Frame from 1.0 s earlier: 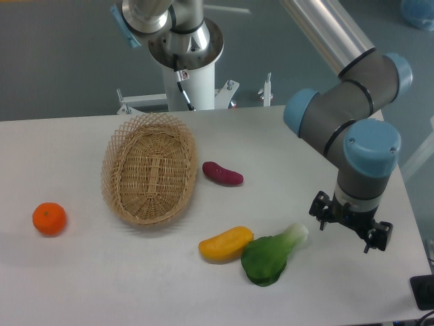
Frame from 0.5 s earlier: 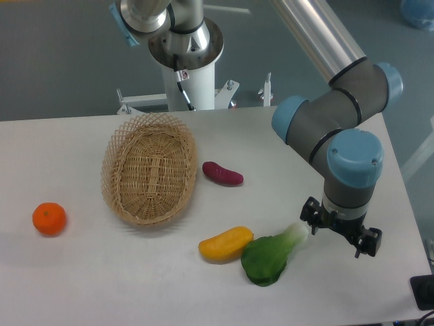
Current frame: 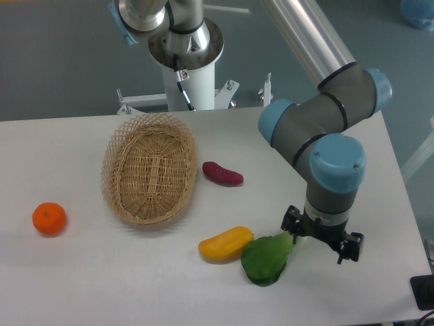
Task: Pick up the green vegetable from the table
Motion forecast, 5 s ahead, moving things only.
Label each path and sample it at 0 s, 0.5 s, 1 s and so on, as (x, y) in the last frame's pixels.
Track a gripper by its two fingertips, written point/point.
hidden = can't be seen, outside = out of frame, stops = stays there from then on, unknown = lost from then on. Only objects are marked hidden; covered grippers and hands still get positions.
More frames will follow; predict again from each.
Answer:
green bok choy: (271, 256) (271, 256) (271, 256) (271, 256) (271, 256) (273, 258) (275, 259) (277, 261) (290, 256) (307, 266) (321, 274)
gripper: (339, 259)/(299, 240) (292, 262)/(254, 242) (288, 258)/(256, 232) (293, 256)/(265, 227) (297, 254)/(271, 226) (299, 255)/(273, 229) (297, 256)/(277, 238) (294, 248)/(291, 246) (307, 241)/(303, 238) (327, 255)/(323, 252) (339, 258)/(335, 255)

